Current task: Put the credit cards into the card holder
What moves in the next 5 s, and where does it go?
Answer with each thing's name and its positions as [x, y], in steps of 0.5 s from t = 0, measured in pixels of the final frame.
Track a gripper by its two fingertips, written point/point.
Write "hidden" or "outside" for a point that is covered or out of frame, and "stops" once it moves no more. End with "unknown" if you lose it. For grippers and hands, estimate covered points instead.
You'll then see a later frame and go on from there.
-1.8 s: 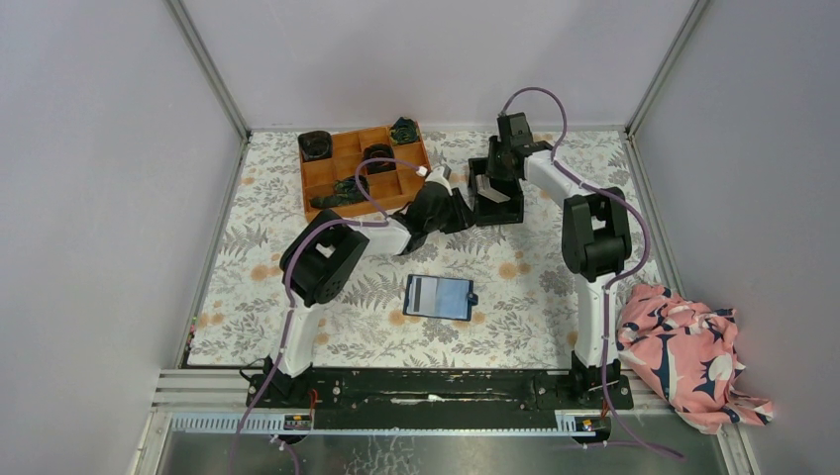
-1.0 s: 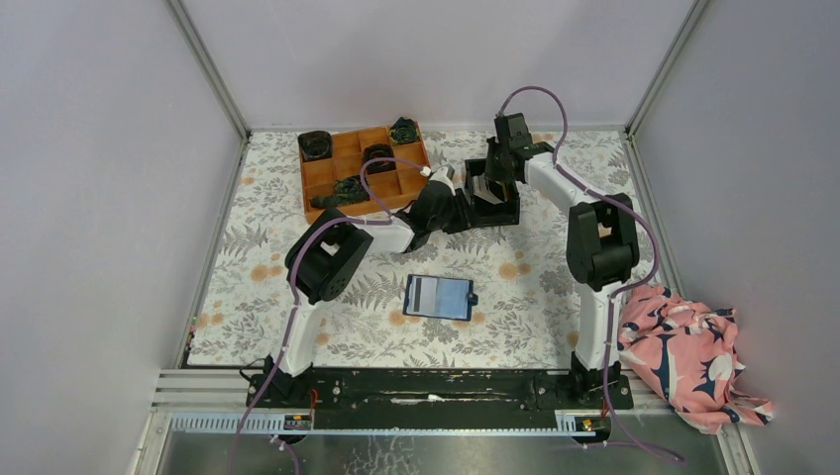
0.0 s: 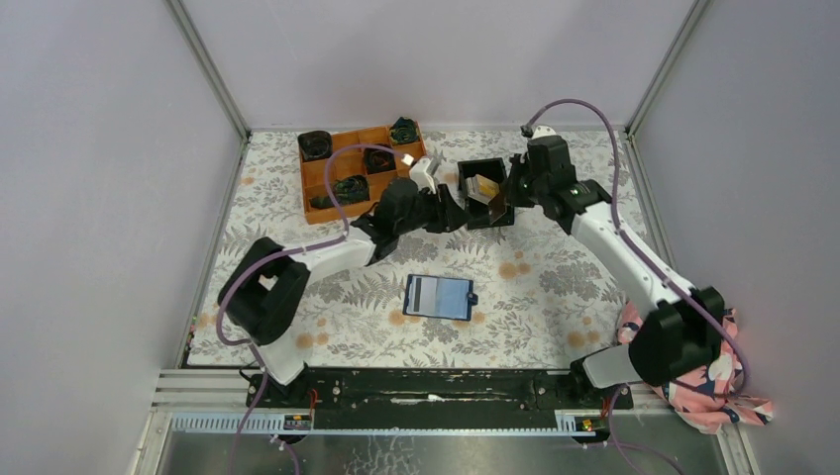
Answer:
black credit card: [499, 205] [484, 233] [469, 262] [455, 275] [441, 276] [426, 281] [424, 284] stops
robot's left gripper: [459, 213]/[468, 214] [467, 239]/[473, 245] [465, 258]/[468, 264] [463, 263]/[463, 263] [444, 241]/[444, 241] [423, 275]/[423, 275] [420, 277]/[420, 277] stops
robot's right gripper: [502, 193]/[502, 193] [485, 253]/[485, 253] [474, 255]/[474, 255] [471, 257]/[472, 257] [480, 252]/[484, 252] [454, 284]/[454, 284] [434, 288]/[434, 288] [432, 282]/[432, 282] [443, 282]/[443, 282] [454, 286]/[454, 286] [445, 293]/[445, 293]

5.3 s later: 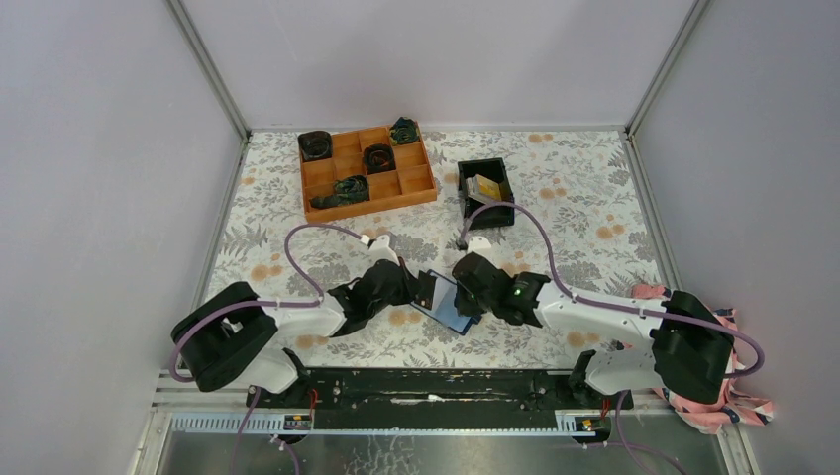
blue card holder: [444, 302] [442, 302] [436, 301] [434, 297] [431, 294] [429, 292] stops
robot's right gripper: [456, 302]/[456, 302] [476, 326]/[476, 326] [470, 316]/[470, 316] [473, 307]/[473, 307] [469, 301]/[469, 301] [466, 295]/[466, 295] [464, 292]/[464, 292] stops

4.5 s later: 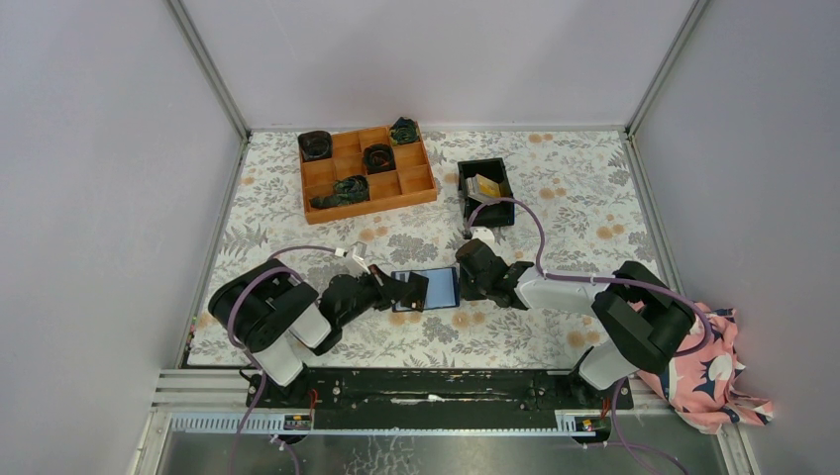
robot's left gripper: [413, 282]/[413, 282] [408, 283]/[408, 283] [408, 281]/[408, 281] [406, 280]/[406, 280] [407, 280]/[407, 280] [409, 279]/[409, 279] [414, 280]/[414, 280] [420, 285]/[420, 285] [433, 294]/[441, 290] [426, 301]/[440, 295] [424, 301]/[437, 294]

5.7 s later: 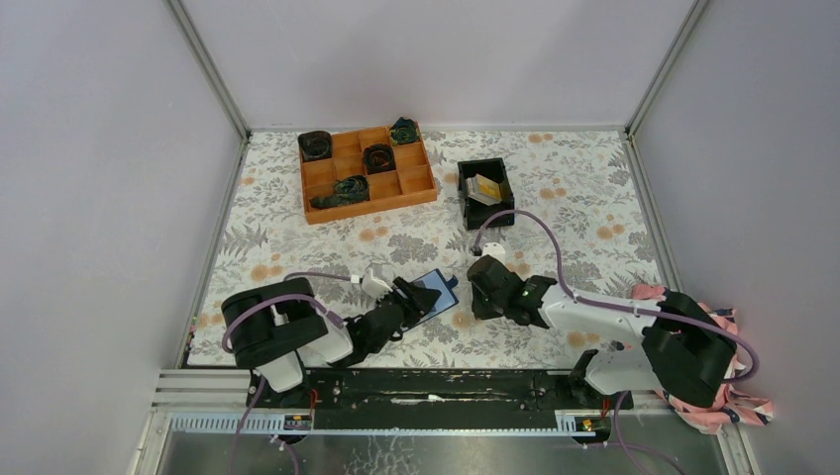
robot's right gripper: [473, 307]/[474, 307] [449, 322]/[451, 321] [430, 321]/[432, 320] [445, 302]/[447, 301] [410, 269]/[412, 268] [403, 288]/[405, 288] [399, 289]/[401, 289] [405, 292]/[406, 291] [410, 295]/[411, 294] stops

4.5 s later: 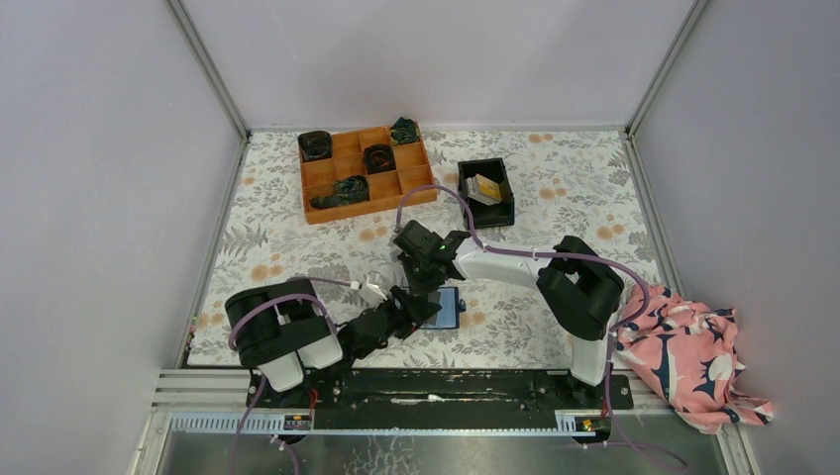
blue card holder: [427, 308] [427, 308] [427, 308] [428, 308] [429, 308] [430, 308] [430, 317] [429, 319] [428, 319] [430, 318] [443, 316]
black credit card: [428, 306] [428, 306] [429, 306] [431, 307] [433, 307] [434, 308] [433, 318] [433, 323] [434, 324] [437, 325] [451, 323]
robot's left gripper: [428, 313]/[438, 304] [429, 313]/[439, 304] [428, 314]/[439, 304] [428, 314]/[440, 304] [428, 314]/[440, 305] [428, 315]/[442, 306] [419, 321]/[435, 313] [417, 322]/[432, 315] [412, 322]/[424, 317] [415, 322]/[421, 319] [431, 323]/[433, 322]
robot's right gripper: [412, 295]/[413, 295] [413, 296]/[414, 295] [414, 296]/[415, 296] [417, 297]/[418, 297] [419, 297]/[420, 296] [422, 296]/[423, 296] [425, 305]/[426, 304] [425, 308]/[427, 308] [430, 315]/[431, 314] [438, 305]/[440, 304] [471, 335]/[472, 335]

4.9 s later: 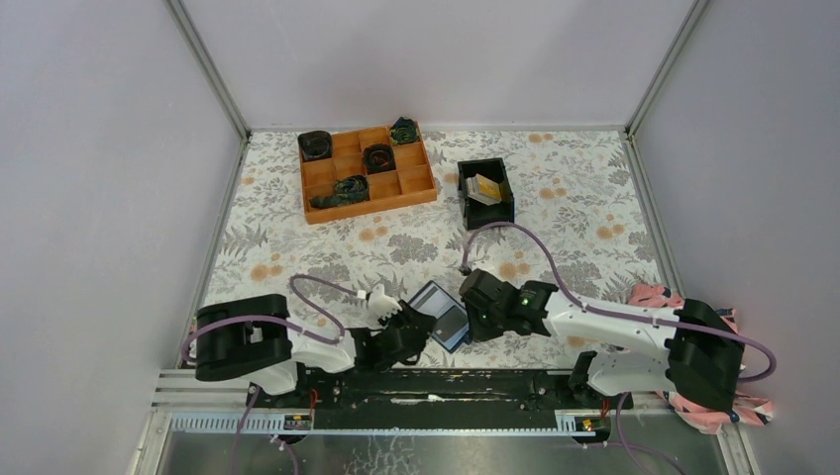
blue card holder: [442, 316] [448, 318] [443, 318] [430, 319] [417, 321] [404, 321] stops
black credit card: [450, 323] [457, 324] [452, 323] [439, 318] [426, 319] [415, 324] [416, 322] stops
robot's left gripper: [431, 323]/[433, 322] [437, 325]/[439, 323] [435, 326]/[440, 323] [429, 330]/[435, 326] [396, 330]/[412, 321] [390, 327]/[407, 320] [397, 328]/[410, 322] [402, 330]/[412, 325] [405, 330]/[415, 325] stops
robot's right gripper: [471, 335]/[472, 335] [476, 351]/[476, 351] [466, 346]/[467, 345] [468, 326]/[468, 326] [463, 314]/[463, 314] [460, 323]/[468, 322] [439, 340]/[448, 338] [435, 322]/[446, 321] [437, 312]/[446, 311] [448, 302]/[456, 301] [442, 304]/[442, 304]

